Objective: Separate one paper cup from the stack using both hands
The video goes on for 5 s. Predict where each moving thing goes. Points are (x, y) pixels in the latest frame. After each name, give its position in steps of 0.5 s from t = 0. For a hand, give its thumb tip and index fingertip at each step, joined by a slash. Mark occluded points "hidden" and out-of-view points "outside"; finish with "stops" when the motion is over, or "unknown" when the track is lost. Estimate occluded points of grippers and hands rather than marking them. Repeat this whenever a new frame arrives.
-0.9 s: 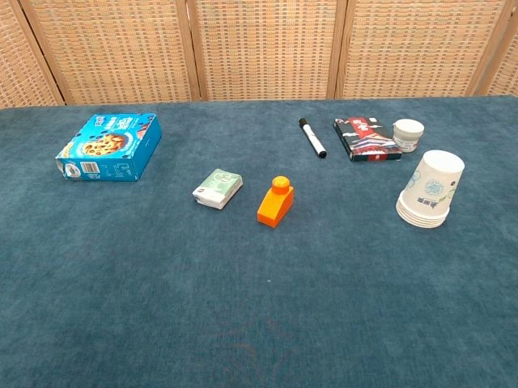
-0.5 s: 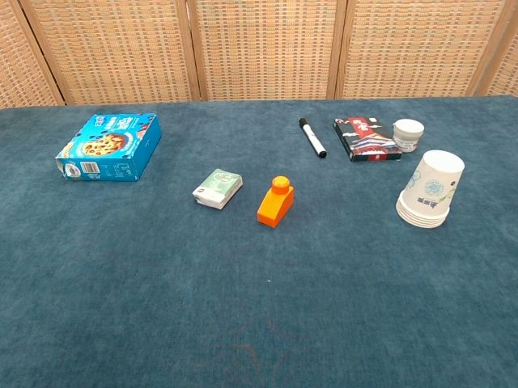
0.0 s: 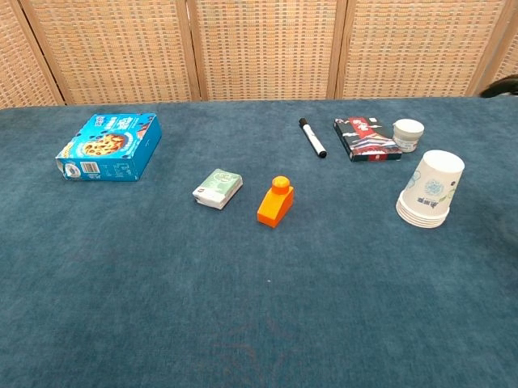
stack of white paper cups: (430, 189) (430, 189) (430, 189) (426, 180) (391, 138) (304, 83) (230, 80) (230, 75) (232, 71) (236, 70) (240, 67)
paper cup with green fern print: (427, 194) (427, 194) (427, 193) (423, 185) (387, 144) (298, 88) (223, 83) (223, 78) (225, 74) (228, 72) (232, 70)
left robot hand: outside outside outside outside outside (47, 110)/(62, 5) (134, 88)/(136, 4) (166, 79)/(169, 23) (186, 74)/(189, 37) (188, 68)/(190, 45) (192, 57)/(195, 48)
right robot hand: (516, 166)/(480, 95) (473, 197)/(426, 133) (448, 192)/(420, 153) (430, 181)/(414, 156) (399, 133)/(389, 107) (314, 63)/(316, 45) (237, 52)/(246, 45) (238, 45)/(249, 45) (240, 40)/(253, 43) (243, 37)/(256, 41) (247, 35)/(260, 39)

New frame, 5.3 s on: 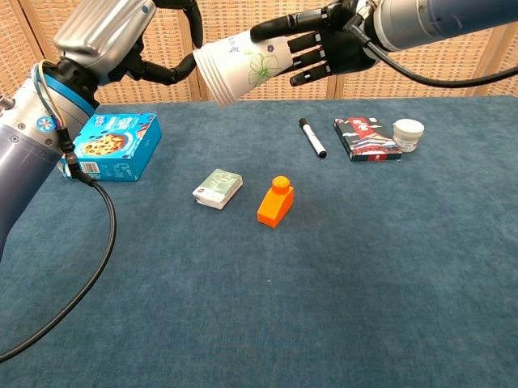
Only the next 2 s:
stack of white paper cups: (244, 65) (289, 65) (349, 97) (394, 154) (397, 174)
paper cup with green fern print: (236, 69) (174, 85) (91, 120) (51, 181) (61, 198)
left robot hand: (196, 55)/(199, 46) (145, 54)/(150, 47) (74, 87)/(83, 82) (33, 152)/(68, 121) (12, 146)/(60, 76)
right robot hand: (251, 34)/(264, 38) (296, 40)/(306, 36) (354, 83)/(355, 67) (405, 152)/(384, 110) (452, 156)/(411, 80)

